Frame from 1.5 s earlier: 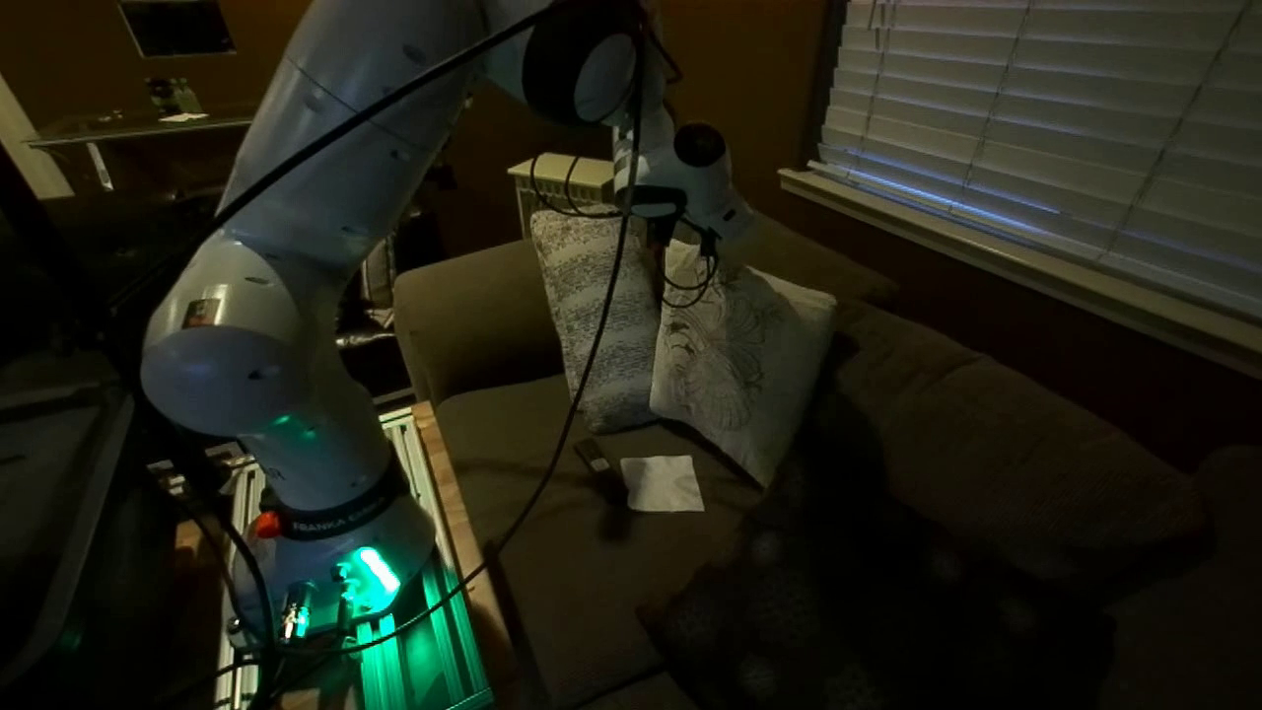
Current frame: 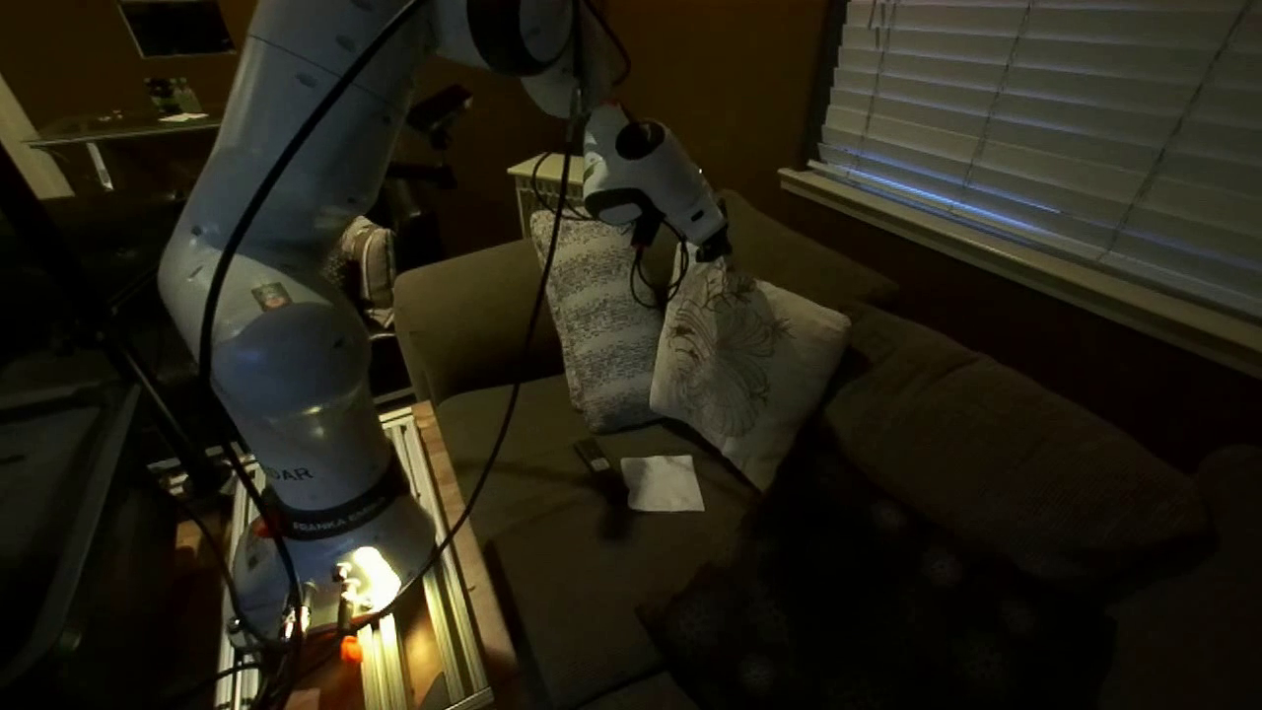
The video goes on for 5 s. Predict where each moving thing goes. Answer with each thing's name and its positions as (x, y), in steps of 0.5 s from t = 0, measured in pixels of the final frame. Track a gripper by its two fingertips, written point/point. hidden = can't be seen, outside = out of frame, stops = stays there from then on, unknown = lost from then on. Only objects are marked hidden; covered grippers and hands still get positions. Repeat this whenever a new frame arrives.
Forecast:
white pillow with line drawing: (741, 367) (743, 367) (743, 368) (737, 372) (725, 382) (713, 392) (716, 384) stops
gripper: (727, 251)/(727, 251) (728, 260)/(728, 260) (739, 273)/(739, 272) (740, 259)/(740, 258) (747, 249)/(747, 248) (765, 259)/(770, 253) (776, 257)/(785, 233) (754, 270)/(758, 240) (744, 284)/(741, 256) (742, 286)/(738, 261) (747, 322)/(744, 302)

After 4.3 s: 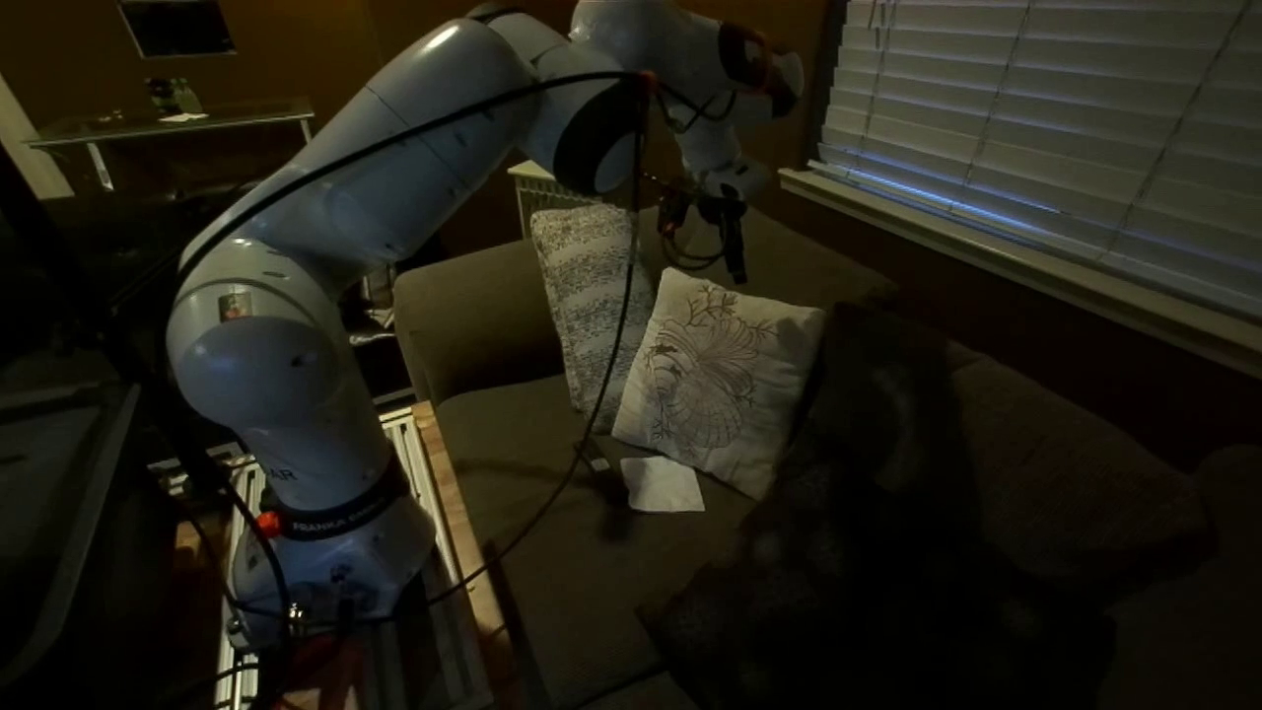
gripper: (742, 283)/(740, 255) (741, 301)/(737, 280) (767, 342)/(760, 322) (799, 389)/(783, 360) (800, 400)/(783, 369) (831, 466)/(812, 427) (859, 495)/(839, 453) (859, 507)/(840, 466) (844, 520)/(829, 482) (841, 502)/(836, 486) (843, 465)/(843, 465)

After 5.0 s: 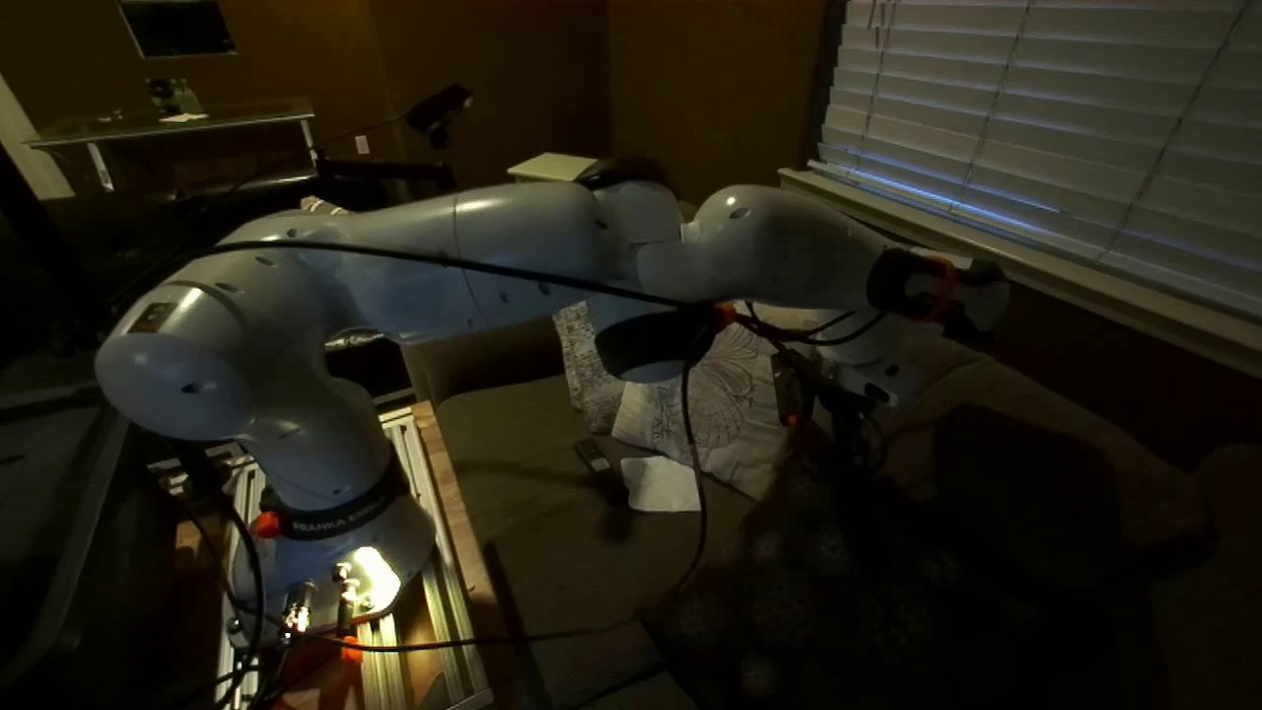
dark patterned pillow: (864, 602) (864, 602) (864, 602) (864, 602) (864, 602) (864, 605) (864, 607) (864, 606) (861, 600) (854, 591) (847, 577)
gripper: (843, 465)/(843, 465) (871, 478)/(866, 466) (921, 472)/(906, 441) (917, 476)/(909, 436) (882, 504)/(881, 461) (856, 518)/(856, 476) (839, 522)/(839, 497) (842, 508)/(842, 505) (838, 492)/(838, 490) (826, 473)/(826, 472) (808, 448)/(810, 447)

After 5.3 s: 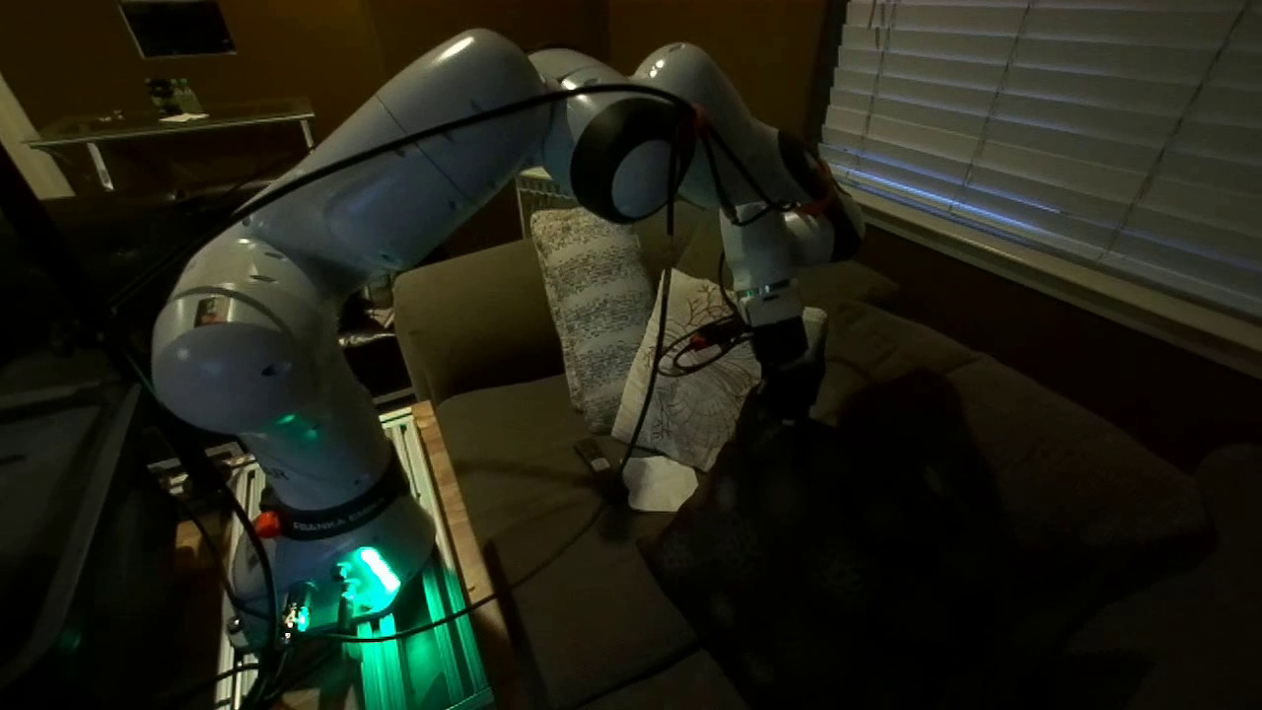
dark patterned pillow: (844, 568) (849, 558) (855, 552) (860, 551) (864, 553) stops
gripper: (802, 440)/(803, 439) (823, 451)/(825, 449) (844, 429)/(846, 428) (850, 414)/(852, 413) (852, 433)/(854, 431) (869, 437)/(871, 436) (876, 426)/(877, 424) (878, 417)/(893, 404) (885, 392)/(917, 357) (874, 352)/(896, 316) (847, 341)/(871, 309)

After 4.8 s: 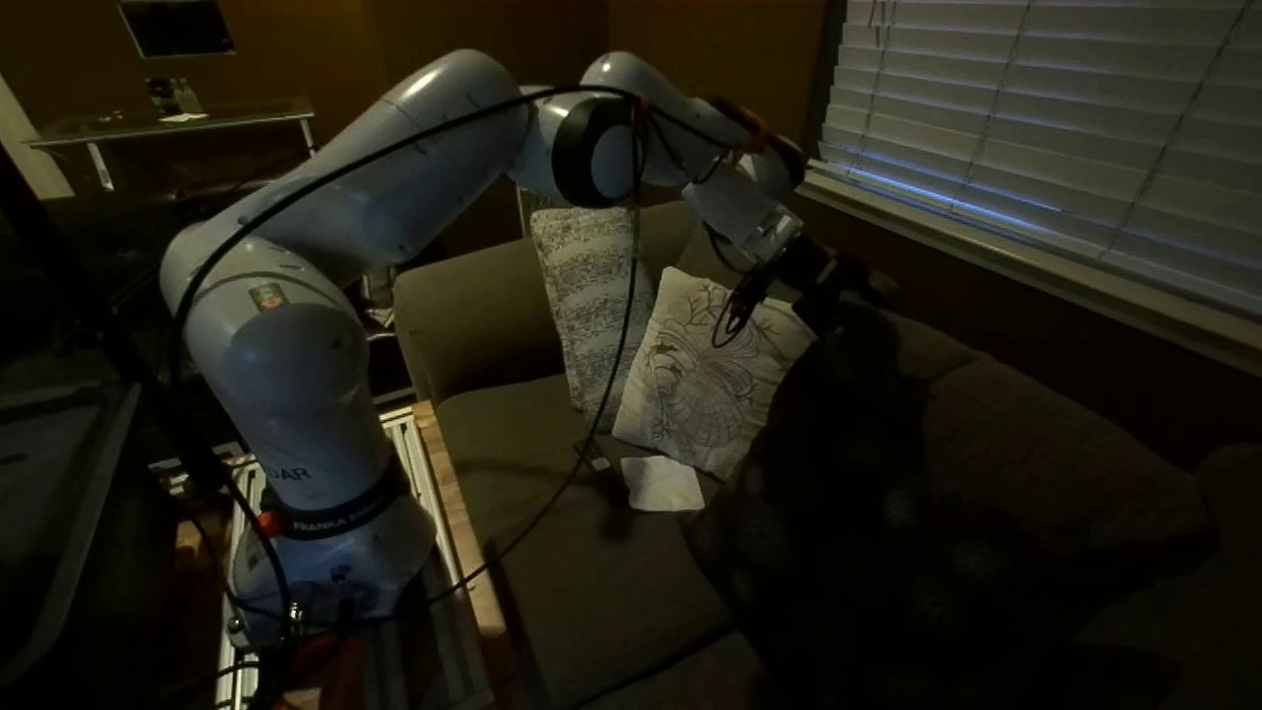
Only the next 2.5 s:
gripper: (860, 340)/(882, 305) (828, 339)/(849, 309) (801, 353)/(815, 320) (747, 372)/(760, 341) (723, 383)/(733, 354) (723, 382)/(732, 354)

